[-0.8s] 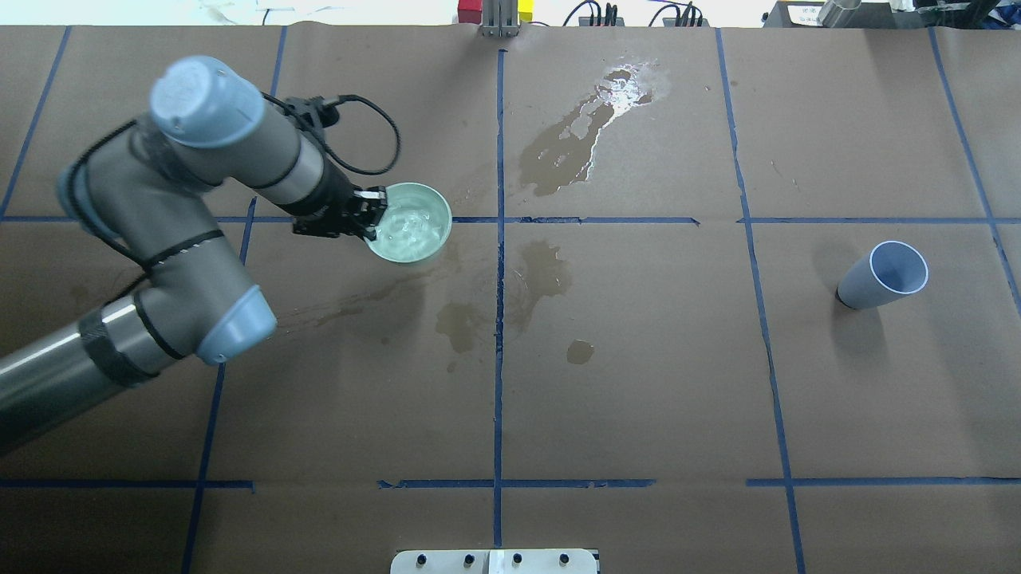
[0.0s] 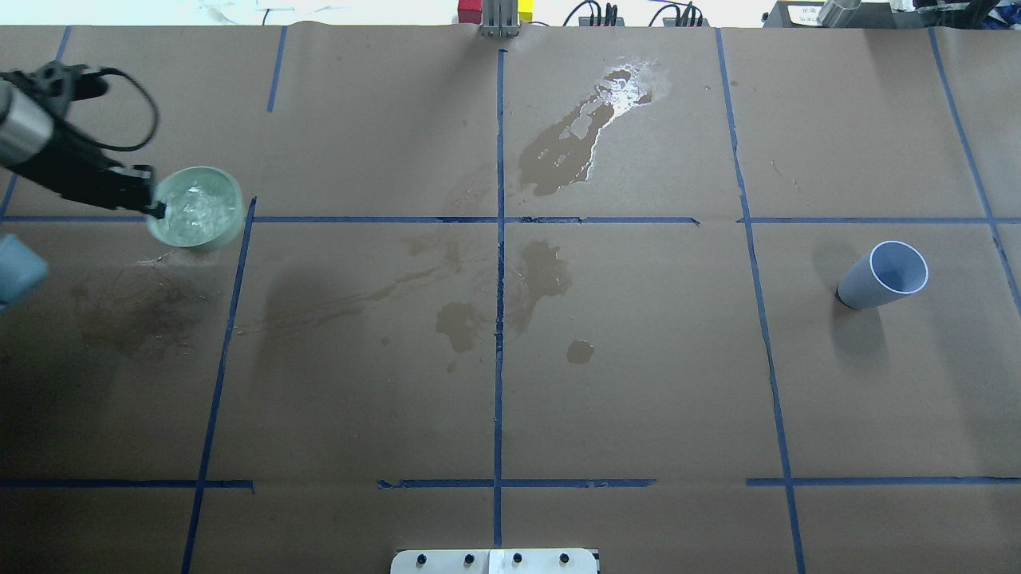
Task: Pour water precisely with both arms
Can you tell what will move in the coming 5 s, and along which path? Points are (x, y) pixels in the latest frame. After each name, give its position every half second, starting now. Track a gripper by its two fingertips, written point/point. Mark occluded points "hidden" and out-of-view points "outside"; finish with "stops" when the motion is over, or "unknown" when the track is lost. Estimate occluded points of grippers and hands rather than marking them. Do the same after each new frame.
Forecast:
light green bowl: (196, 207) (83, 225) (78, 237) (73, 250) (75, 264) (91, 280) stops
robot's left gripper: (167, 213)/(169, 213) (49, 229)/(51, 229) (16, 250)/(18, 250) (21, 253)/(23, 253) (46, 270)/(47, 270) (62, 286)/(63, 286) (61, 279)/(80, 278) (26, 247)/(72, 247) outside outside outside

